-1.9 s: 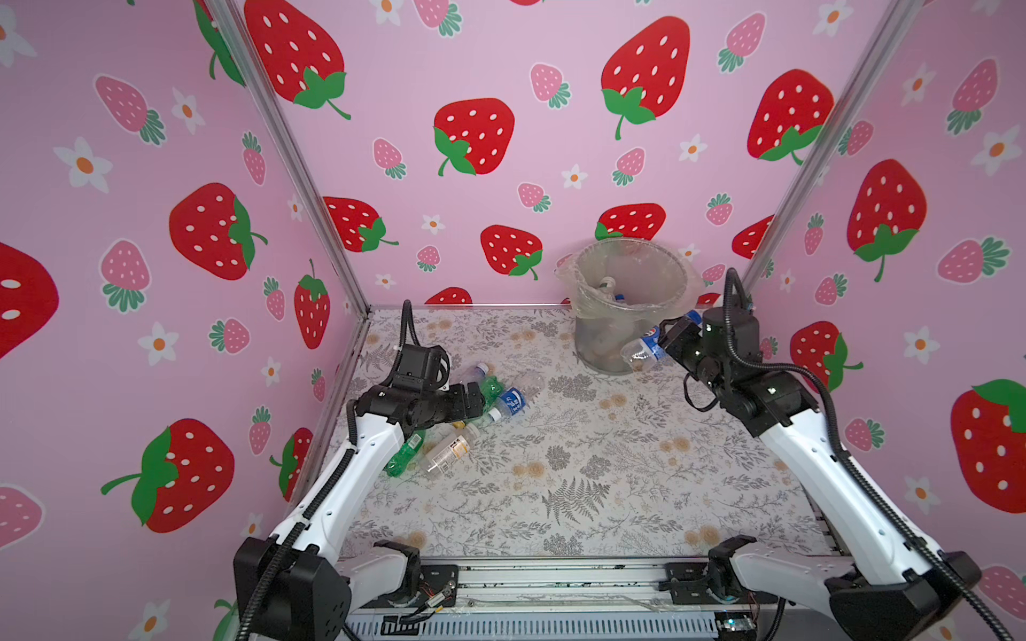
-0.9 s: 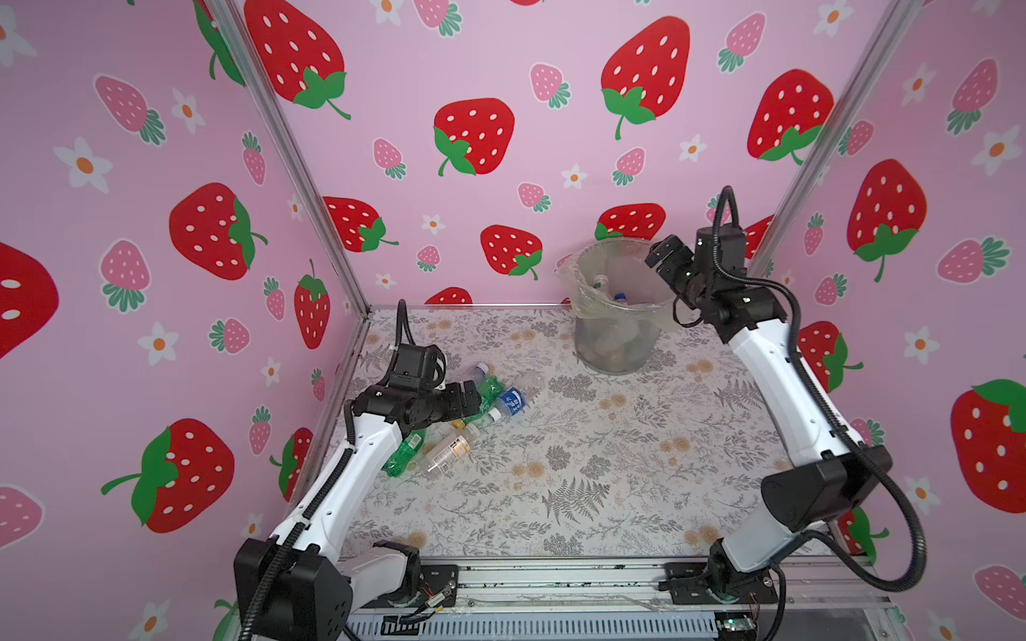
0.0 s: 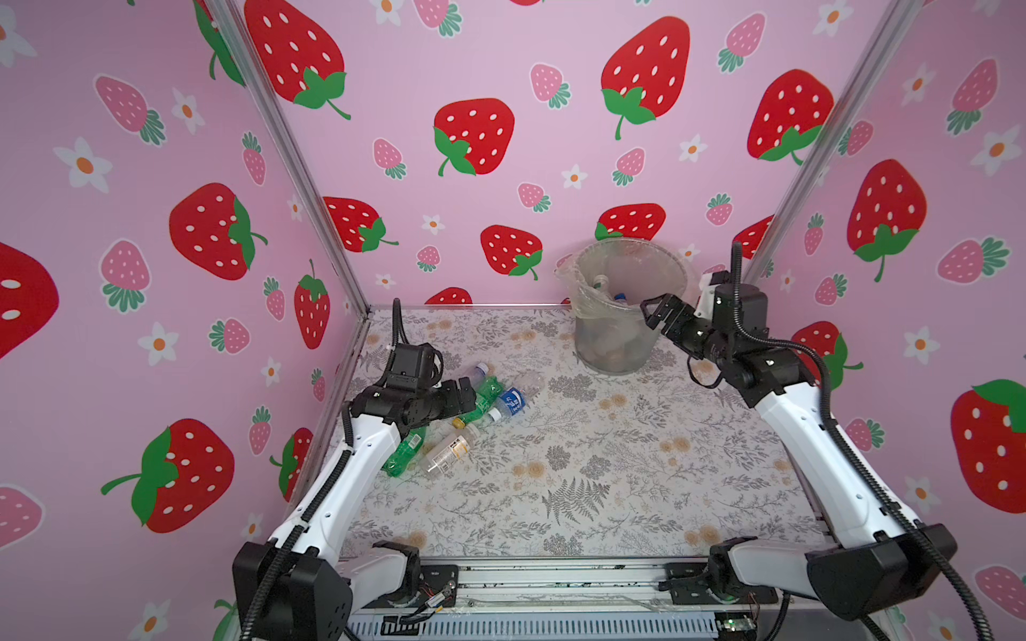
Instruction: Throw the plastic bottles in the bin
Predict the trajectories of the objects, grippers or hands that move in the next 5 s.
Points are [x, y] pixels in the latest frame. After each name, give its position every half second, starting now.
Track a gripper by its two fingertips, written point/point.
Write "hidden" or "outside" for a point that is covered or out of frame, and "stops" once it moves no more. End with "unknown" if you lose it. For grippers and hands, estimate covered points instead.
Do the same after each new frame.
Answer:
cream-label clear bottle: [449, 450] [449, 450] hidden hidden hidden hidden hidden hidden hidden hidden [499, 412]
robot's left gripper: [437, 403]/[474, 392] [439, 421]/[475, 408] [434, 440]/[470, 427] [439, 444]/[476, 433] [438, 446]/[477, 439] [441, 451]/[477, 445] [452, 454]/[473, 449] [463, 458]/[482, 454] [467, 455]/[486, 452] [472, 445]/[491, 442] [492, 413]/[511, 409]
robot's right gripper: [642, 303]/[670, 325] [629, 336]/[656, 352] [626, 349]/[654, 362] [628, 354]/[656, 366] [625, 358]/[652, 370] [624, 362]/[652, 374] [623, 365]/[651, 378] [623, 369]/[651, 381] [623, 374]/[650, 387] [622, 380]/[650, 394] [620, 387]/[648, 403]

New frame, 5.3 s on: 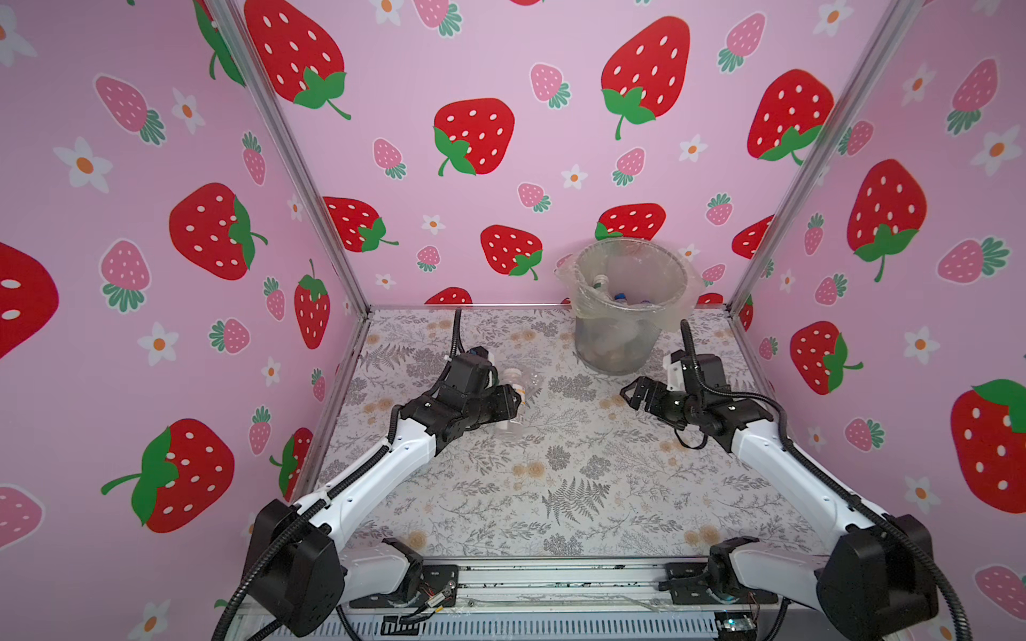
cream-label clear bottle: [510, 399] [527, 365] [550, 340] [576, 308] [592, 289] [606, 265] [620, 242] [626, 261] [632, 281] [636, 296] [636, 296]
robot's left gripper: [502, 399]/[520, 395] [520, 367]/[537, 364] [540, 341]/[557, 337] [568, 308]/[584, 303] [555, 336]/[572, 333] [543, 341]/[561, 339] [602, 246]/[624, 239] [598, 241]/[625, 226] [587, 238]/[618, 229] [525, 285]/[558, 275] [469, 319]/[498, 303]
robot's right gripper: [621, 390]/[649, 406] [620, 401]/[649, 417] [620, 405]/[650, 421] [620, 406]/[649, 421] [620, 411]/[649, 426] [620, 411]/[650, 427] [618, 412]/[647, 427] [620, 404]/[649, 419] [626, 403]/[655, 419] [619, 405]/[648, 424] [603, 409]/[632, 429]

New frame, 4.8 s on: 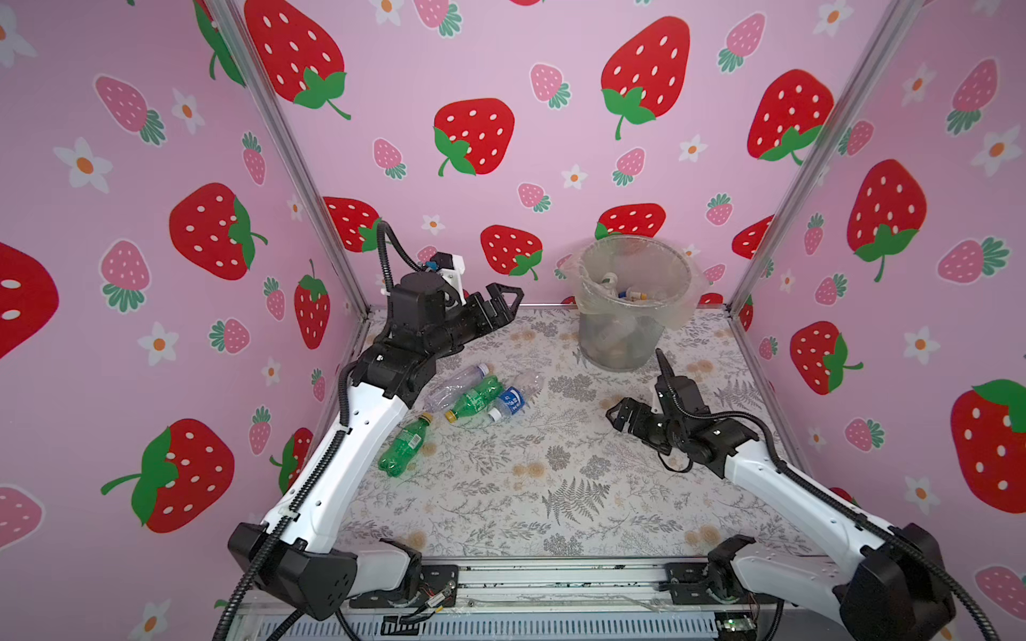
blue-label white-capped bottle: [515, 399] [515, 399] [515, 399] [515, 399] [515, 399] [515, 399] [516, 399] [521, 403] [535, 412] stops
robot's left gripper: [489, 308]/[520, 295] [447, 333]/[476, 314] [422, 366]/[452, 347] [415, 405]/[445, 383] [400, 422]/[435, 401] [391, 423]/[427, 401] [389, 423]/[426, 402] [391, 424]/[427, 403] [394, 425]/[430, 404] [399, 428]/[432, 405] [393, 426]/[423, 401]
robot's right gripper: [607, 411]/[636, 430] [597, 407]/[625, 427] [580, 399]/[608, 421] [554, 387]/[583, 409] [537, 381]/[565, 403] [519, 376]/[546, 398] [512, 378]/[539, 399] [515, 384]/[535, 400] [525, 395]/[542, 409] [535, 397]/[553, 410] [529, 387]/[548, 396]

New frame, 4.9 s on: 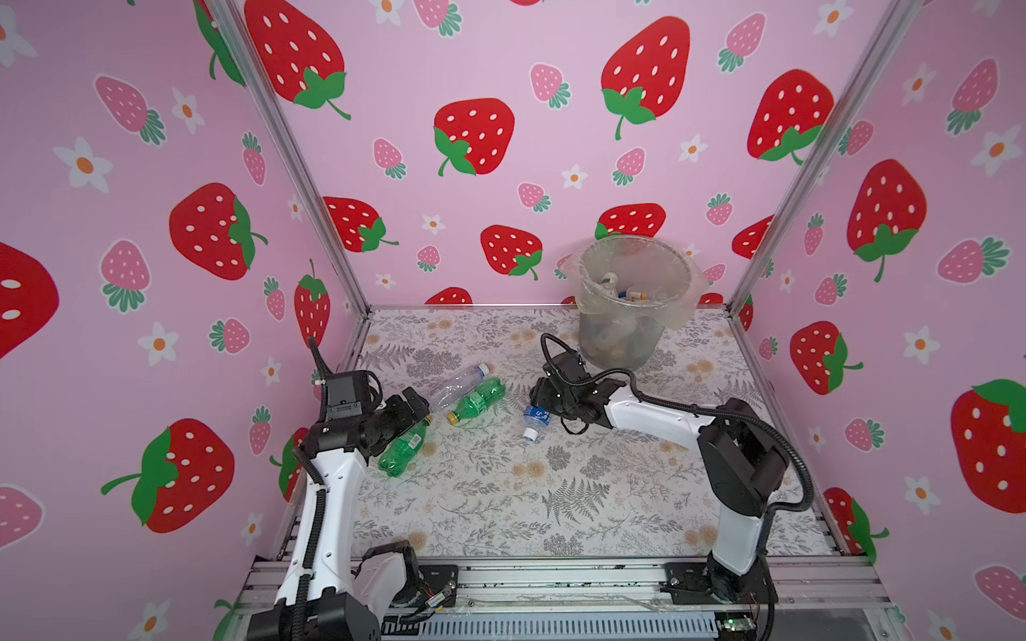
blue-label white-capped bottle: [540, 409] [545, 402] [570, 379] [596, 355] [623, 338] [650, 325] [657, 312] [631, 291] [542, 378] [505, 423] [508, 430]
robot's right gripper: [529, 391]/[549, 400] [533, 383]/[553, 391] [547, 362]/[567, 369] [577, 340]/[596, 349] [616, 317]/[635, 328] [646, 301]/[665, 313] [653, 316]/[672, 329] [642, 225]/[669, 252] [641, 222]/[669, 249] [567, 327]/[603, 330] [524, 388]/[559, 386]

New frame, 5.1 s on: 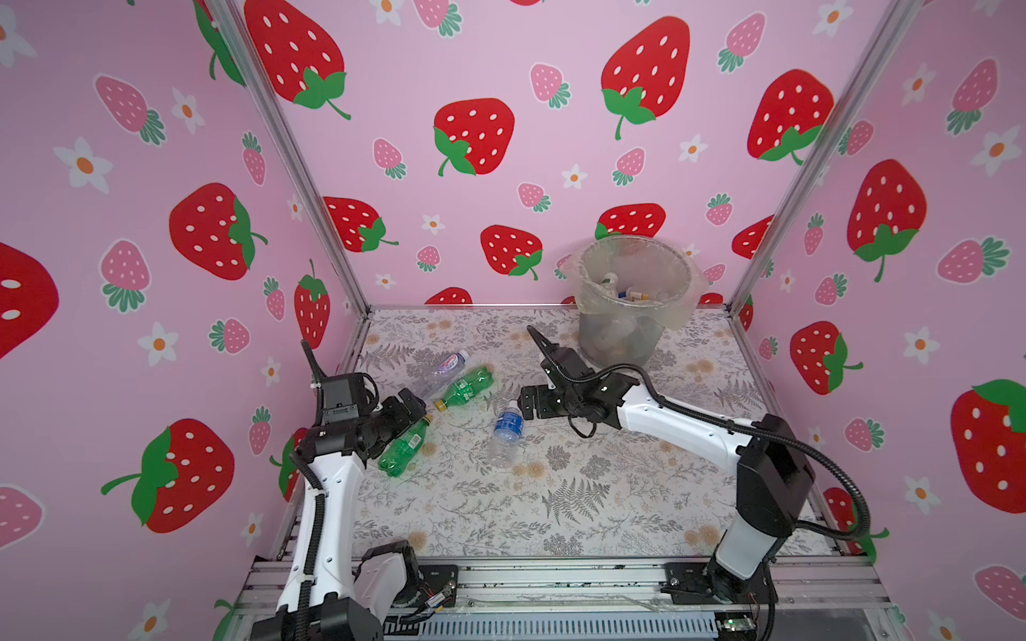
blue-label white-capped bottle: [508, 431] [495, 428] [489, 431] [502, 431] [556, 395] [608, 360] [641, 344] [656, 280] [648, 256] [647, 272] [648, 274]
robot's left gripper: [391, 428]/[421, 402] [393, 431]/[422, 405] [393, 431]/[423, 405] [394, 432]/[424, 406] [395, 431]/[425, 406] [396, 432]/[425, 406] [396, 432]/[425, 407] [396, 434]/[425, 408] [392, 436]/[421, 409] [389, 444]/[417, 413] [382, 452]/[409, 418]
robot's right gripper: [517, 400]/[552, 399] [492, 419]/[526, 423] [480, 415]/[512, 422] [482, 427]/[501, 431] [529, 397]/[547, 403] [606, 330]/[624, 339] [639, 309]/[658, 319] [643, 273]/[663, 285] [642, 214]/[669, 240] [654, 223]/[683, 248] [624, 281]/[654, 295]

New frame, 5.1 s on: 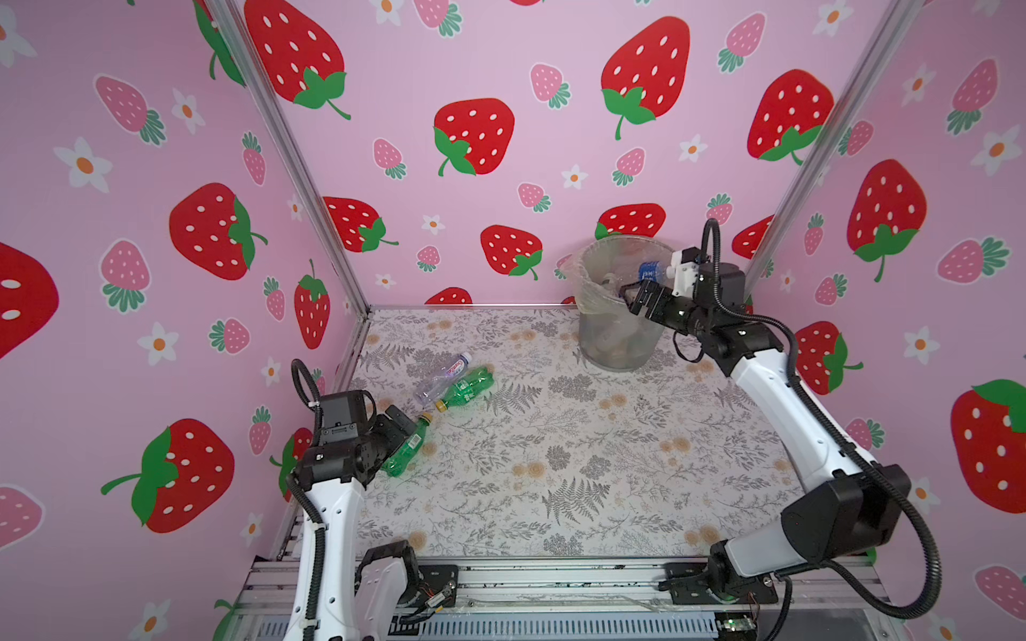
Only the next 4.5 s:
green bottle: [404, 447] [404, 447] [403, 447] [403, 447] [402, 447] [400, 445] [397, 441] [399, 424] [429, 385] [483, 339]
robot's left gripper: [379, 453]/[407, 419] [370, 437]/[407, 415] [371, 442]/[410, 427] [377, 445]/[416, 435] [383, 449]/[419, 443] [387, 448]/[411, 445] [389, 446]/[409, 443] [387, 431]/[407, 426] [420, 394]/[437, 390] [475, 345]/[491, 345]
robot's right gripper: [621, 287]/[650, 300] [611, 328]/[636, 338] [613, 333]/[637, 341] [612, 334]/[635, 342] [610, 335]/[632, 344] [613, 338]/[635, 347] [614, 341]/[636, 351] [618, 352]/[641, 362] [623, 371]/[649, 383] [627, 388]/[654, 401]

